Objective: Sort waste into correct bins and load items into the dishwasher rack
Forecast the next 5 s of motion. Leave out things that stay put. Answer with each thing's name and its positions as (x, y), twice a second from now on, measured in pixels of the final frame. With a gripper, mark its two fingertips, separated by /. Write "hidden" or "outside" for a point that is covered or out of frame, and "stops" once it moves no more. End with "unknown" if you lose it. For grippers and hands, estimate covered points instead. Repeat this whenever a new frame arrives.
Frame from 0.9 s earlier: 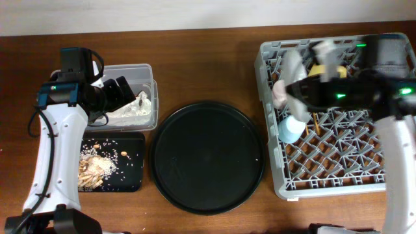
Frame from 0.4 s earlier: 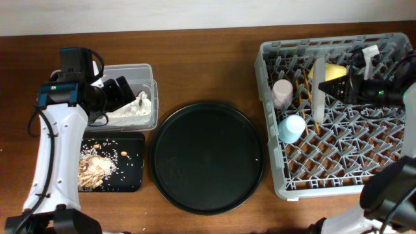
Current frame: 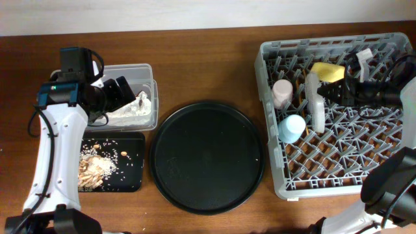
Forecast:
white plate: (315, 102) (330, 94) stops
robot's right gripper: (318, 91)/(320, 91) (326, 78)/(340, 79) (290, 87)/(318, 85) (243, 100)/(272, 89) (243, 100)/(273, 88) (314, 127)/(365, 102) (301, 147)/(345, 133) (284, 141)/(318, 132) (283, 145)/(315, 139) stops

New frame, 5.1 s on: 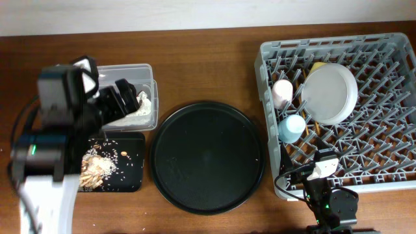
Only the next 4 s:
robot's left gripper: (99, 103)/(134, 89) (108, 145)/(144, 139) (106, 136)/(139, 136) (108, 146)/(141, 144) (109, 148)/(145, 150) stops

